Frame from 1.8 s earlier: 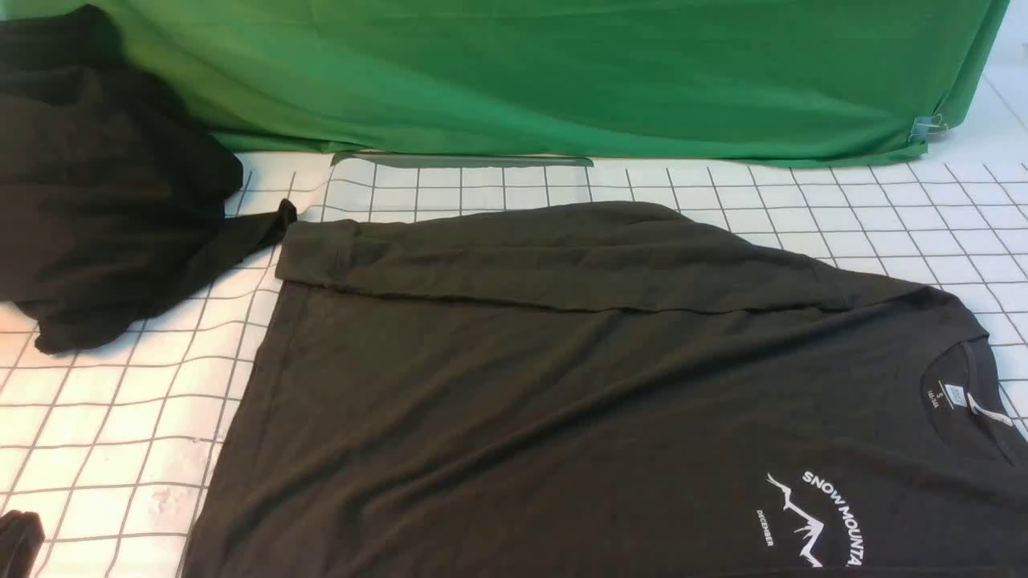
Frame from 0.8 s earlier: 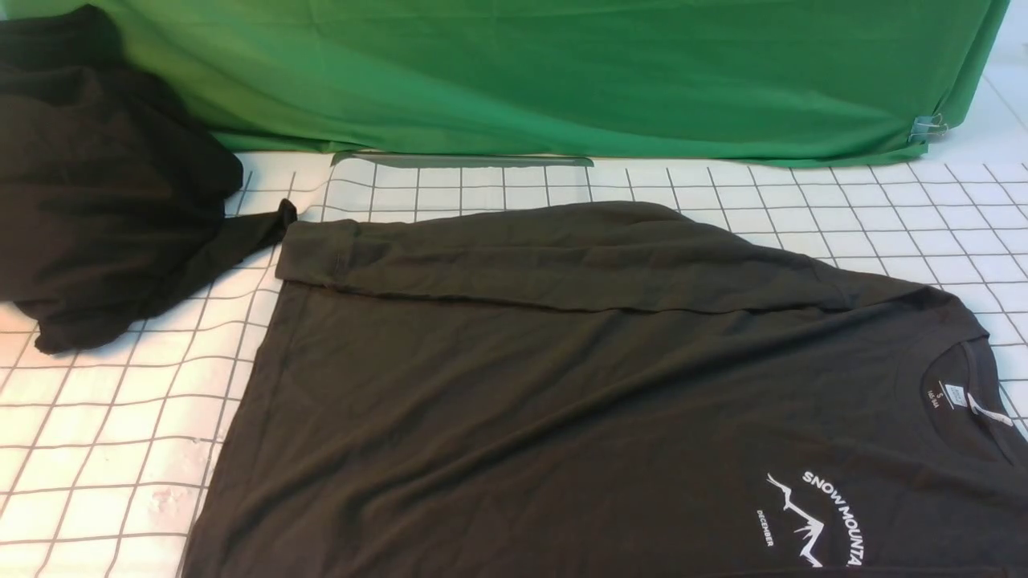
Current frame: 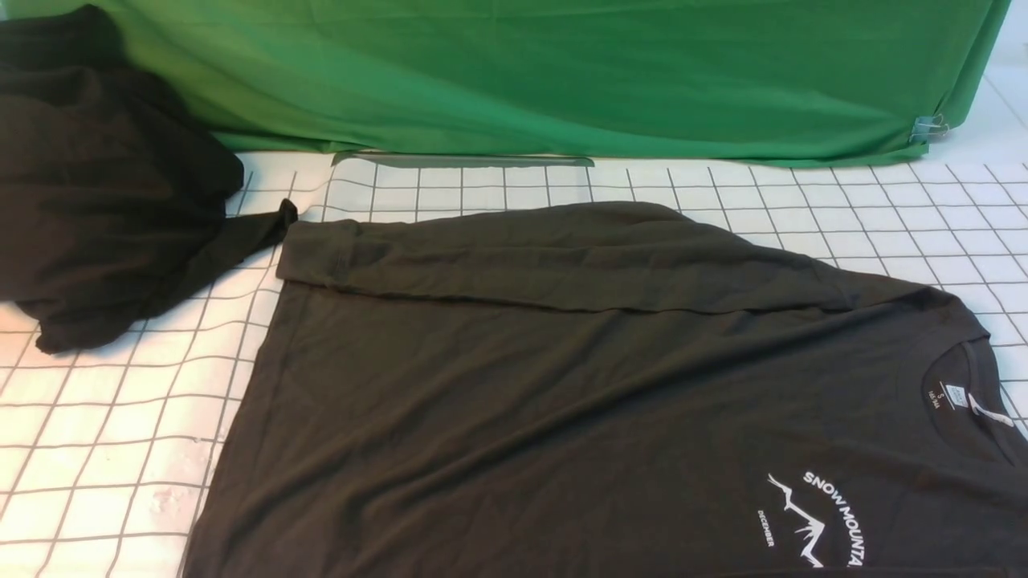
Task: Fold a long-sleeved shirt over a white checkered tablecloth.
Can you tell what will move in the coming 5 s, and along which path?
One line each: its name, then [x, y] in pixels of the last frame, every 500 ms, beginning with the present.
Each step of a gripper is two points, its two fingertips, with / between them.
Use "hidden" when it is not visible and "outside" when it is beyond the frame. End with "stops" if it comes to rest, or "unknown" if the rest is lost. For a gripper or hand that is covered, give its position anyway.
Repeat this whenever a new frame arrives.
robot's left gripper: outside [91, 576]/[92, 576] outside outside outside [267, 388]/[270, 389] [284, 280]/[287, 281] [293, 293]/[295, 293] [299, 303]/[302, 304] [285, 327]/[288, 327] [286, 331]/[288, 332]
robot's right gripper: outside outside [903, 475]/[905, 474] [872, 493]/[874, 492] [871, 495]/[874, 493] [870, 494]/[874, 492] [864, 510]/[871, 506] outside outside outside outside

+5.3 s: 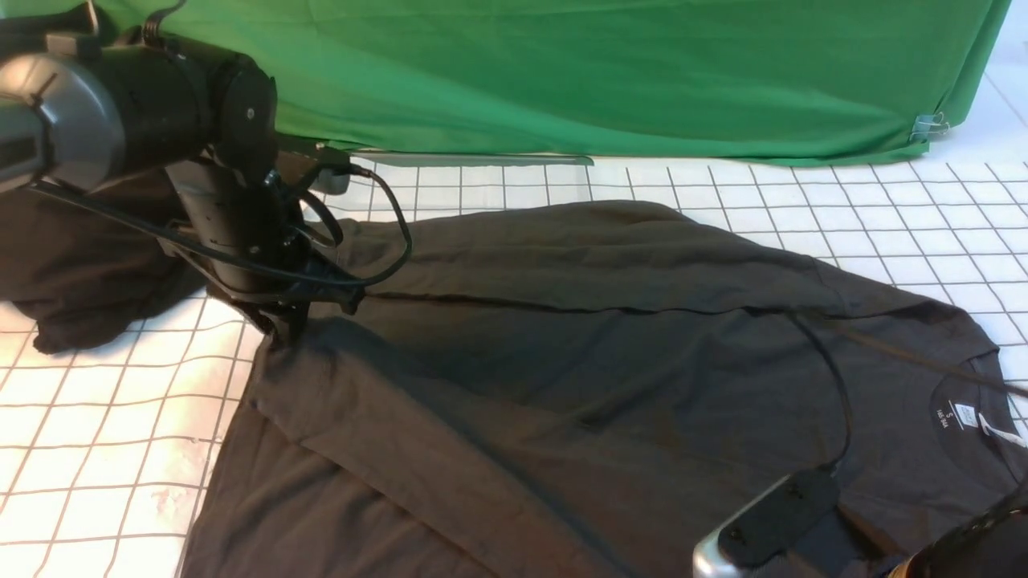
robot's left gripper: [274, 321]/[296, 329] [238, 261]/[289, 275] [259, 243]/[302, 243] [287, 258]/[322, 257] [294, 205]/[296, 205] [293, 250]/[315, 251] [303, 258]/[305, 258] [270, 192]/[272, 192] [227, 330]/[229, 330] [216, 520]/[219, 519] [184, 524]/[257, 514]
robot's right gripper: outside outside outside outside outside outside outside outside/[818, 572] [929, 444]/[931, 443] [899, 441]/[902, 440] [902, 361]/[906, 360]

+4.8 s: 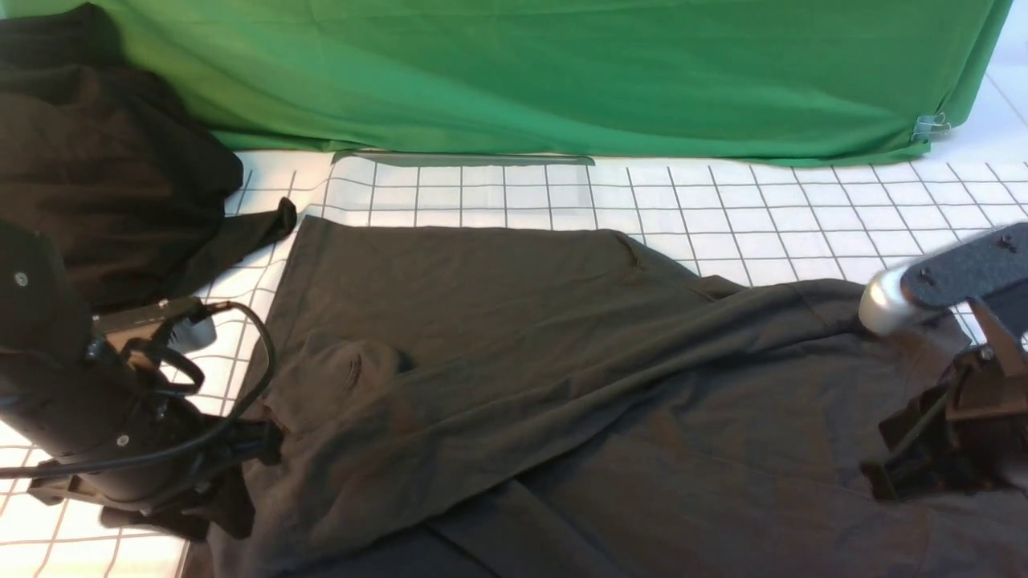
dark grey long-sleeved shirt: [598, 422] [598, 422] [598, 422] [598, 421] [606, 410] [615, 400] [615, 401] [615, 401] [611, 404] [603, 409] [590, 417]
robot's left gripper: [211, 524]/[246, 518] [197, 511]/[247, 505] [239, 511]/[239, 511] [235, 506]/[236, 506] [233, 515]/[233, 515] [233, 525]/[233, 525] outside outside outside outside outside
robot's right gripper: [896, 433]/[901, 431] [757, 257]/[780, 248] [631, 277]/[663, 261] [655, 277]/[659, 275] [677, 209]/[680, 208] [686, 190]/[726, 174] [810, 183]/[813, 182] [877, 403]/[880, 401] outside outside outside

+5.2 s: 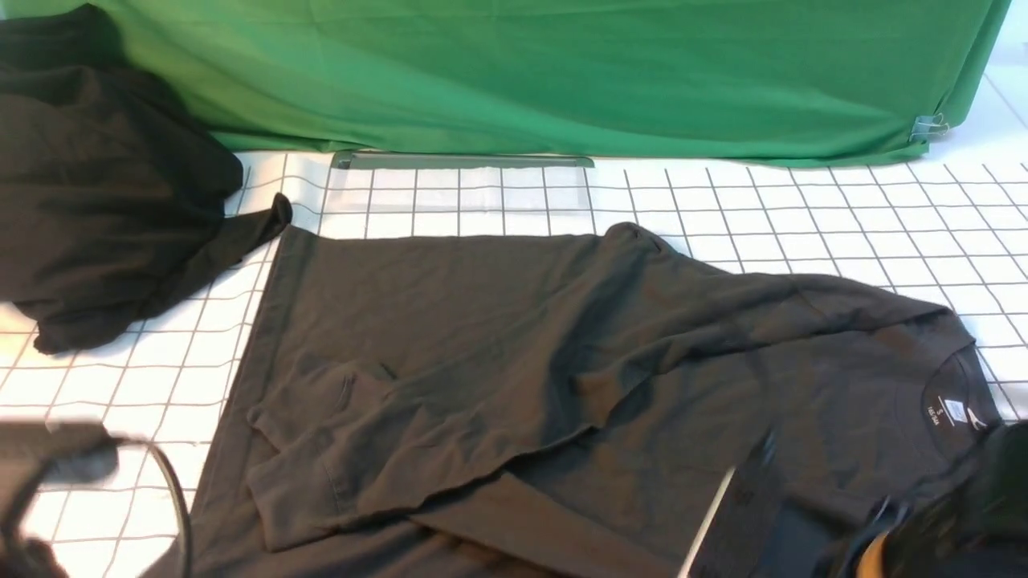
dark grey long-sleeved shirt: [581, 422] [570, 368] [575, 325] [575, 328] [575, 328] [575, 328] [575, 328] [580, 327] [584, 326] stops
robot's left gripper: outside [171, 291]/[175, 291] [234, 216]/[237, 216] [188, 186]/[233, 185] [312, 158]/[314, 158] [397, 333]/[398, 333] [364, 371]/[365, 371] [364, 371]/[365, 371] [367, 371]/[367, 371] [363, 347]/[363, 347] [353, 297]/[354, 297]
robot's right gripper: outside [764, 314]/[768, 309] [667, 237]/[671, 233] [663, 220]/[693, 196] [780, 191]/[781, 191] [919, 282]/[938, 279] [889, 319]/[922, 318] [929, 271]/[931, 271] [939, 242]/[941, 242] [931, 203]/[967, 197] [683, 186]/[684, 186]

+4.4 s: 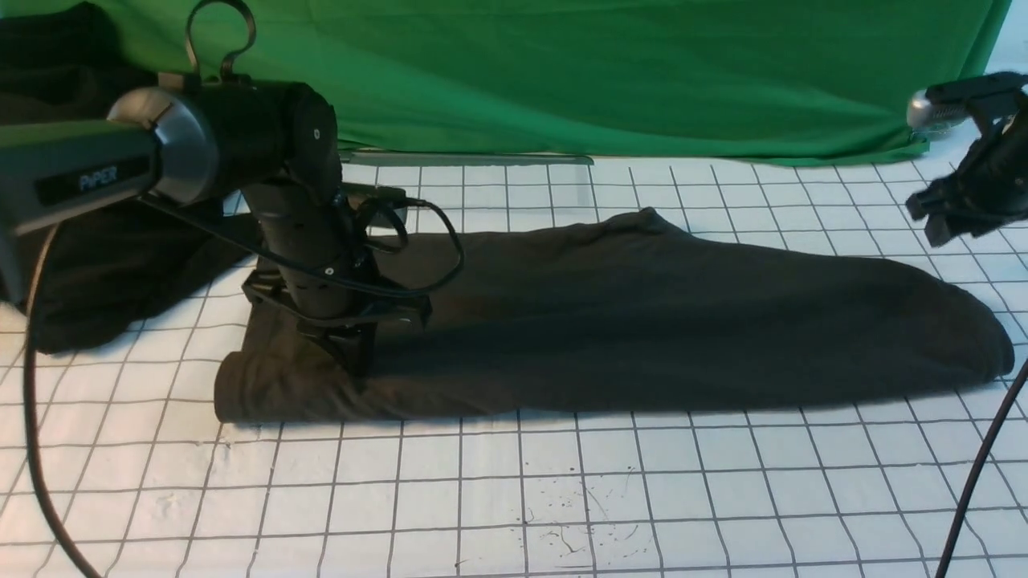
dark grey long-sleeved shirt: [588, 326] [588, 326] [588, 326] [588, 326] [588, 326] [588, 326] [625, 326] [615, 323] [545, 324] [506, 327] [499, 327]
robot's left gripper: [364, 364]/[365, 364] [357, 289]/[357, 289] [355, 303]/[355, 303] [337, 306]/[337, 306] [305, 417]/[306, 417] [276, 444]/[276, 444] [255, 452]/[256, 452] [212, 371]/[212, 371] [208, 377]/[208, 377] [175, 372]/[177, 372] [193, 361]/[194, 361]
robot's right gripper: [929, 237]/[965, 230] [725, 133]/[727, 133] [638, 228]/[639, 228] [798, 177]/[799, 177] [960, 311]/[1023, 317] [919, 333]/[985, 341] [959, 339]/[965, 339] [982, 210]/[987, 210] [563, 203]/[568, 202] [349, 302]/[358, 302] [354, 276]/[399, 267]

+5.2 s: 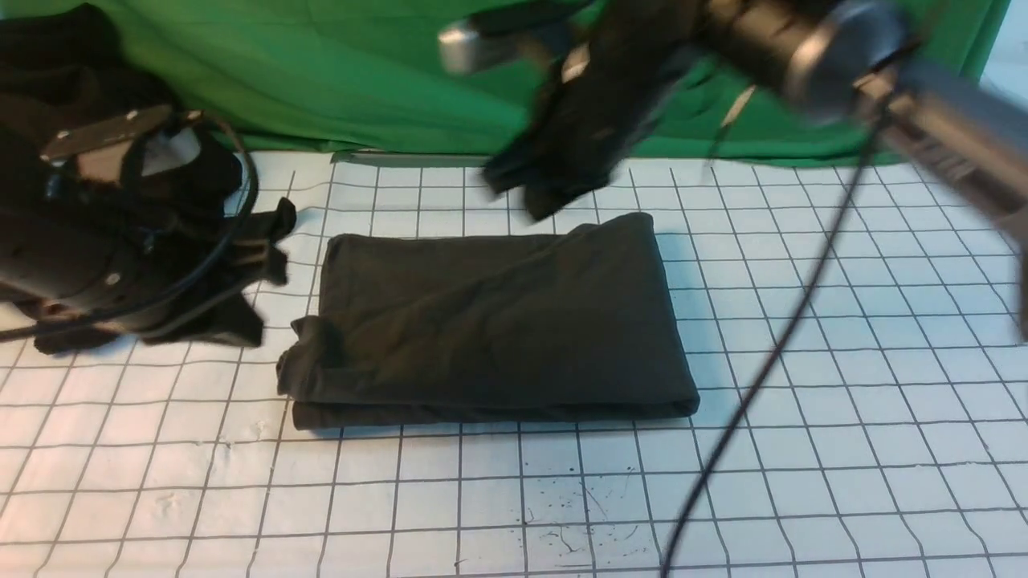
robot's left gripper: [257, 328]/[258, 327] [381, 350]/[381, 350] [325, 362]/[326, 363] [351, 385]/[352, 385] [264, 305]/[265, 305] outside outside outside outside [23, 532]/[24, 532] [22, 532]/[23, 532]
robot's right gripper: [532, 208]/[541, 204] [662, 333]/[662, 333] [690, 384]/[691, 384] [672, 365]/[673, 365] [768, 153]/[768, 152] outside outside outside outside outside outside

